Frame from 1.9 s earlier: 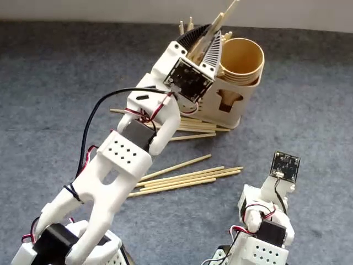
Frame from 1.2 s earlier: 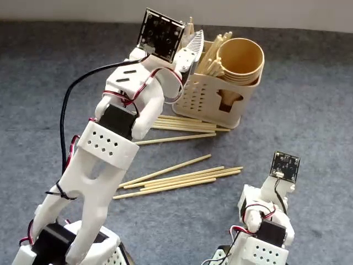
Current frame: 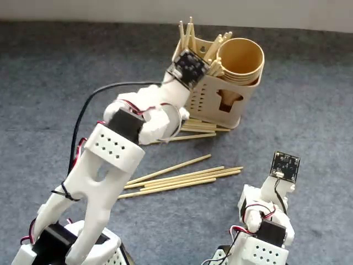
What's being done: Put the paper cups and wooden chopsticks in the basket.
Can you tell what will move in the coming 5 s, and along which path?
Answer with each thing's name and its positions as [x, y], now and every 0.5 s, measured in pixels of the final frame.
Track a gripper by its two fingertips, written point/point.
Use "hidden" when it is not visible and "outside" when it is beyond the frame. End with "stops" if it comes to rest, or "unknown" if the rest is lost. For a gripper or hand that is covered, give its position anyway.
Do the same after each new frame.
wooden chopstick: [164, 171] [164, 171] [164, 171] [164, 172] [163, 170] [158, 166] [174, 138] [198, 76] [203, 36] [201, 40] [200, 54]
left gripper: [154, 110]/[172, 119] [165, 132]/[179, 141] [176, 153]/[186, 163] [186, 162]/[189, 167] [185, 159]/[188, 164] [181, 154]/[184, 159] [194, 122]/[198, 126] [212, 57]/[218, 61] [213, 13]/[221, 17] [204, 16]/[217, 20] [193, 28]/[212, 33]

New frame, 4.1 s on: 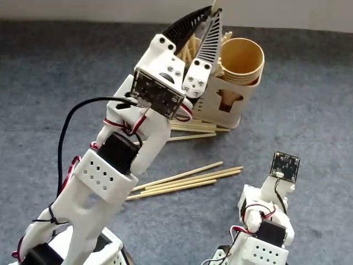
wooden chopstick: [202, 30] [201, 43] [200, 56] [201, 66] stops
wooden chopstick: [174, 177] [174, 177] [174, 177] [174, 177] [174, 177] [174, 177] [174, 177] [173, 176] [169, 176] [163, 161] [182, 127]
left gripper: [213, 6]/[221, 9] [202, 18]/[216, 22] [191, 31]/[211, 36] [172, 62]/[194, 70] [160, 114]/[178, 124] [164, 147]/[176, 158] [170, 169]/[179, 182] [178, 171]/[183, 179] [180, 168]/[183, 173] [174, 152]/[177, 156] [188, 118]/[193, 122]

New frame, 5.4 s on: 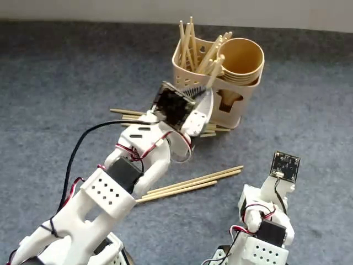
wooden chopstick: [205, 96] [192, 46] [188, 27] [193, 37] [197, 53] [201, 69] [202, 72] stops
wooden chopstick: [195, 179] [195, 179] [195, 179] [195, 179] [195, 179] [195, 179] [195, 179] [195, 179] [194, 175] [189, 166] [184, 156]
wooden chopstick: [191, 184] [191, 184] [191, 184] [191, 184] [191, 184] [191, 184] [191, 184] [191, 184] [191, 179] [185, 171] [179, 163]
left gripper: [206, 86]/[212, 89] [190, 35]/[198, 36] [185, 14]/[194, 15] [185, 42]/[194, 45] [177, 97]/[188, 105] [170, 152]/[182, 164] [171, 162]/[183, 176] [186, 174]/[195, 187] [190, 169]/[196, 180] [186, 160]/[192, 169] [182, 151]/[187, 159]

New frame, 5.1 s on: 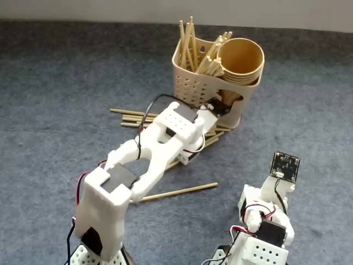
wooden chopstick: [183, 155] [182, 151] [182, 148] [181, 147] [179, 145] [179, 117] [186, 60] [191, 34] [196, 29] [200, 64] [200, 65]
wooden chopstick: [178, 161] [178, 158] [178, 154] [178, 152] [176, 150] [178, 122] [187, 64] [194, 37] [200, 31] [204, 65] [204, 66]
left gripper: [181, 149]/[186, 157] [180, 147]/[186, 154] [180, 144]/[185, 151] [180, 144]/[184, 150] [178, 143]/[182, 149] [178, 115]/[183, 120] [184, 59]/[191, 62] [190, 30]/[198, 33] [196, 20]/[206, 24] [188, 36]/[207, 44] [183, 79]/[204, 89]

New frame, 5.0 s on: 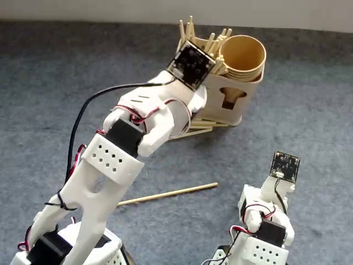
wooden chopstick: [166, 194] [166, 194] [166, 194] [166, 194] [165, 195] [162, 191] [159, 178] [173, 133] [194, 72] [199, 42] [202, 31]
left gripper: [183, 79]/[204, 89] [159, 130]/[174, 142] [161, 168]/[172, 181] [174, 185]/[181, 196] [176, 187]/[181, 195] [176, 182]/[179, 186] [171, 167]/[174, 172] [182, 122]/[186, 126] [198, 62]/[203, 65] [201, 30]/[208, 33] [205, 18]/[211, 20]

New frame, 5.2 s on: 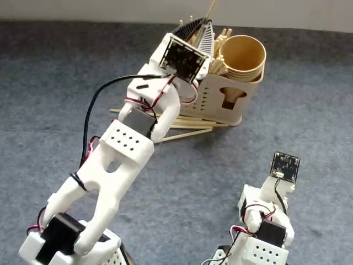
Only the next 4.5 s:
wooden chopstick: [202, 31] [180, 63] stops
left gripper: [205, 18]/[211, 20] [186, 38]/[211, 48] [171, 86]/[190, 97] [138, 116]/[156, 125] [98, 135]/[116, 140] [75, 160]/[91, 163] [69, 175]/[83, 176] [67, 175]/[79, 174] stops
right gripper: [255, 203]/[261, 204] [255, 203]/[261, 204] [255, 203]/[261, 204] [255, 203]/[261, 204] [255, 203]/[261, 204] [255, 202]/[261, 203] [256, 192]/[262, 192] [258, 168]/[264, 168] [214, 155]/[223, 149] [172, 144]/[181, 135]

